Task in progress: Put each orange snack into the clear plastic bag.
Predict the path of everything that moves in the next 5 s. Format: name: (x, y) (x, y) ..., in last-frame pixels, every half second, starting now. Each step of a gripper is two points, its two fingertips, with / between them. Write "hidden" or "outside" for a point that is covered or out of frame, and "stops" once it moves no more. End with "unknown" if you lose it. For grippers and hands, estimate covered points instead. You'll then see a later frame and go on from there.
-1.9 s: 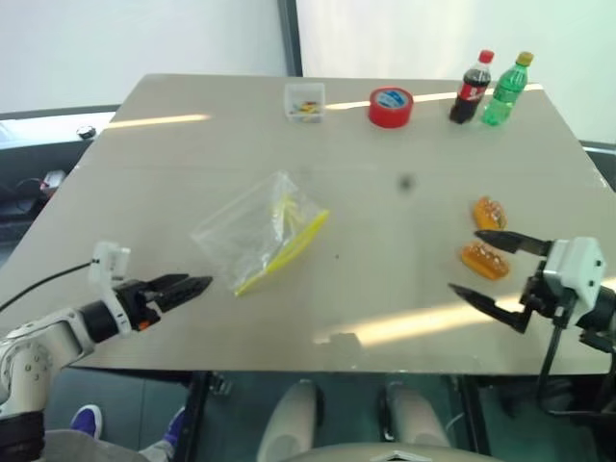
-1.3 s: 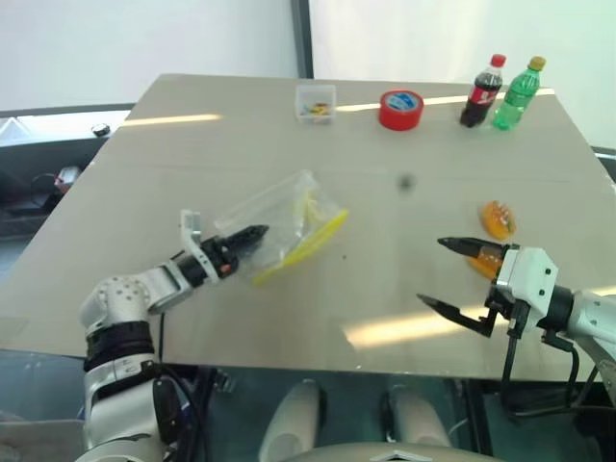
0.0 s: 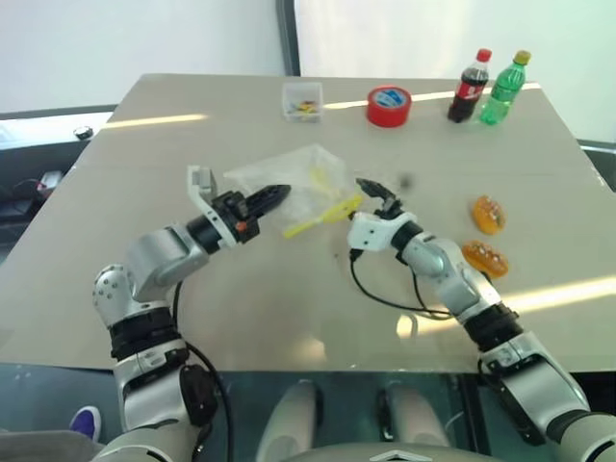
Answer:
clear plastic bag with yellow zipper: (299, 189) (319, 187) (346, 187) (324, 180) (321, 173) (323, 169) (334, 179) (335, 181) (331, 180) (330, 181) (332, 192)
orange bread snack: (485, 259) (478, 256) (473, 254) hidden hidden hidden hidden hidden hidden hidden hidden
left gripper: (291, 186)/(290, 190) (285, 185)/(292, 194) (277, 187)/(295, 202) (313, 192)/(327, 212) (311, 194)/(323, 208) (307, 194)/(310, 197) (302, 192)/(304, 195) (301, 194)/(303, 197) (299, 193)/(301, 196) (302, 197)/(304, 200) (308, 210)/(309, 213)
right gripper: (356, 179)/(348, 215) (369, 175)/(368, 187) (389, 157)/(389, 162) (364, 155)/(363, 160) (362, 153)/(361, 158) (369, 162)/(365, 172) (383, 170)/(365, 190) (388, 177)/(361, 190) (377, 178)/(350, 191) (367, 181)/(341, 194) (364, 188)/(342, 201)

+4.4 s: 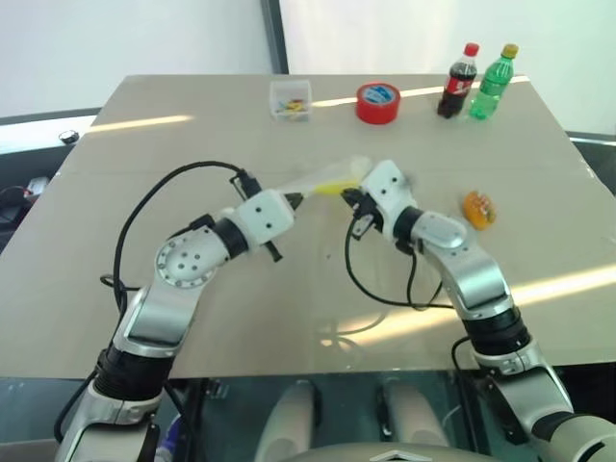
clear plastic bag with yellow zipper: (329, 179) (333, 191) (330, 196) (326, 196) (317, 181) (332, 182) (326, 185) (318, 188) (320, 193) (325, 207) (325, 206)
orange bread snack: hidden hidden (464, 247) (464, 247) (464, 247) (464, 247) (425, 232) (376, 212) (369, 210) (353, 209) (346, 210)
left gripper: (301, 194)/(303, 197) (306, 208)/(308, 211) (314, 217)/(315, 219) (309, 216)/(311, 218) (290, 203)/(292, 206) (303, 201)/(305, 204) (312, 205)/(314, 208) (324, 209)/(325, 212) (323, 212)/(324, 215) (327, 236)/(328, 240) (322, 232)/(323, 236)
right gripper: (368, 180)/(341, 193) (367, 184)/(341, 198) (354, 204)/(349, 210) (369, 188)/(341, 218) (385, 175)/(356, 215) (478, 237)/(446, 248) (438, 223)/(411, 239) (387, 206)/(367, 222) (379, 203)/(360, 220) (363, 207)/(349, 222) (389, 199)/(370, 220)

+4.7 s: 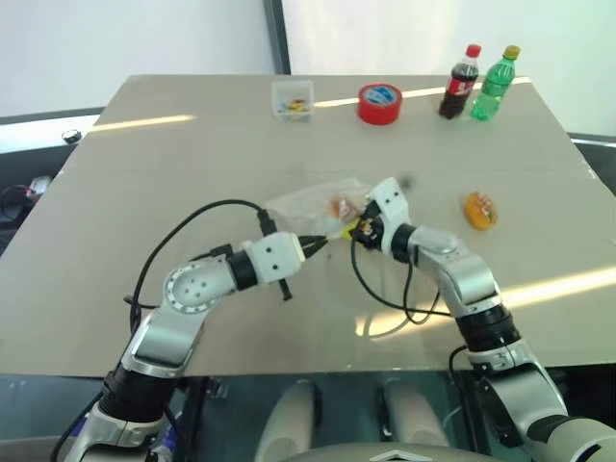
clear plastic bag with yellow zipper: (323, 208) (326, 205) (329, 201) (329, 200) (324, 203) (318, 206) (315, 207) (314, 204) (314, 201) (315, 200) (317, 194)
orange bread snack: (347, 209) (345, 210) (343, 211) (339, 211) (330, 209) (322, 206) (315, 205) (314, 205) (319, 205) stops
orange bread snack with green topping: (479, 210) (480, 207) (480, 204) (453, 201) (414, 203) (374, 206) (347, 210) (346, 210) (342, 209) (342, 206) (344, 196)
left gripper: (326, 237)/(327, 241) (319, 229)/(320, 232) (311, 220)/(312, 224) (307, 217)/(309, 219) (311, 226)/(313, 229) (315, 236)/(316, 239) (316, 239)/(317, 242) (310, 229)/(312, 232) (301, 215)/(303, 218) (296, 208)/(298, 211) (295, 199)/(297, 202)
right gripper: (360, 199)/(340, 222) (408, 199)/(389, 218) (455, 198)/(439, 214) (457, 193)/(442, 206) (420, 197)/(405, 210) (382, 202)/(367, 215) (358, 199)/(339, 219) (364, 192)/(341, 214) (383, 192)/(359, 218) (382, 192)/(371, 214) (377, 185)/(374, 194)

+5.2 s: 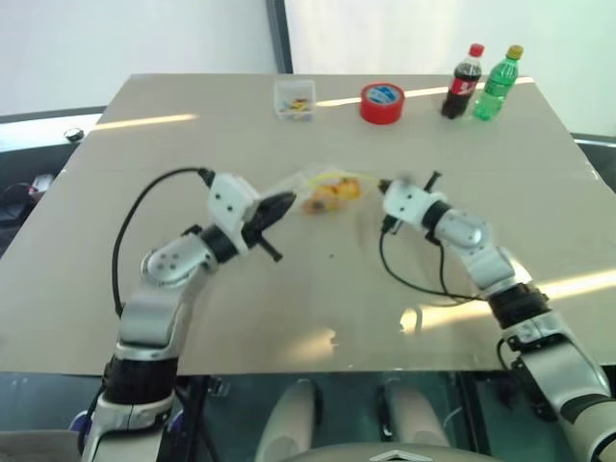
clear plastic bag with yellow zipper: (319, 191) (325, 168) (324, 169) (323, 170) (354, 156) (365, 195) (363, 213) stops
orange bread snack: (321, 201) (330, 189) (330, 189) (330, 189) (372, 175) (388, 194) (384, 203) stops
orange bread snack with green topping: (345, 190) (345, 189) (345, 190) (346, 191) (389, 166) (396, 205) (392, 221) stops
left gripper: (294, 193)/(295, 196) (295, 135)/(296, 139) (298, 137)/(300, 140) (302, 139)/(303, 142) (309, 120)/(311, 123) (319, 195)/(320, 198) (323, 225)/(324, 228) (324, 227)/(325, 231) (326, 226)/(327, 230) stops
right gripper: (380, 181)/(378, 186) (433, 125)/(430, 131) (406, 154)/(403, 159) (380, 183)/(376, 188) (413, 129)/(410, 133) (422, 196)/(419, 203) (401, 207)/(392, 237) (341, 215)/(336, 244) (328, 223)/(326, 235) (330, 223)/(327, 239) (333, 219)/(330, 235)

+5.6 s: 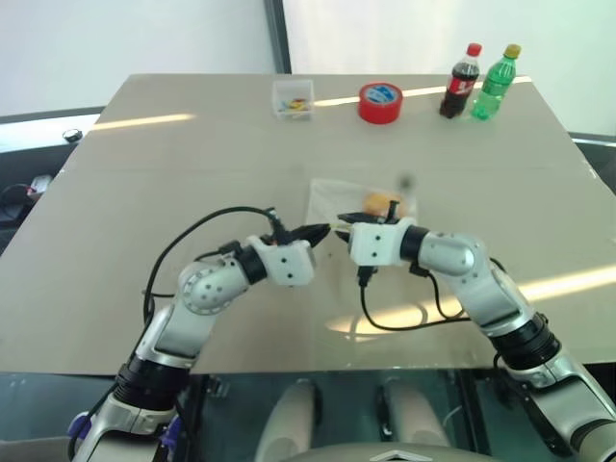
right gripper: (337, 216)/(334, 231) (336, 216)/(334, 234) (336, 217)/(333, 239) (334, 216)/(331, 237) (333, 222)/(332, 230) (335, 216)/(332, 237) (336, 216)/(333, 236) (337, 219)/(335, 231) (334, 218)/(331, 229) (333, 219)/(332, 225) (351, 223)/(349, 228)

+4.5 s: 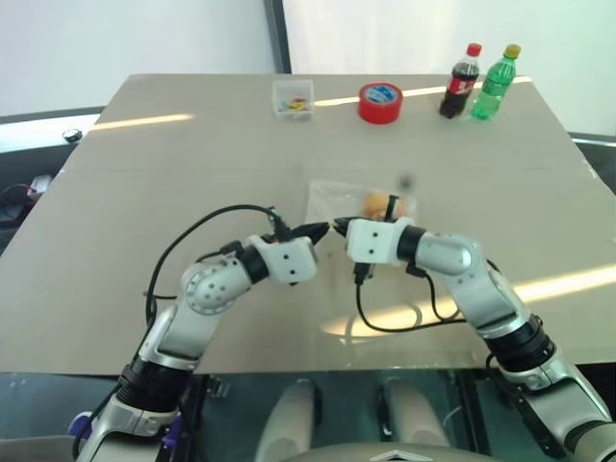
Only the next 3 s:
clear plastic bag with yellow zipper: (362, 212) (365, 211) (367, 211) (369, 209) (368, 215) (367, 221) (370, 224)
left gripper: (328, 222)/(329, 225) (334, 223)/(335, 226) (338, 216)/(339, 220) (332, 204)/(334, 210) (310, 215)/(320, 233) (288, 225)/(306, 256) (259, 237)/(282, 270)
right gripper: (333, 219)/(332, 225) (351, 223)/(349, 228) (407, 224)/(406, 231) (435, 214)/(432, 223) (453, 223)/(440, 244) (472, 232)/(448, 265) (502, 244)/(471, 281)

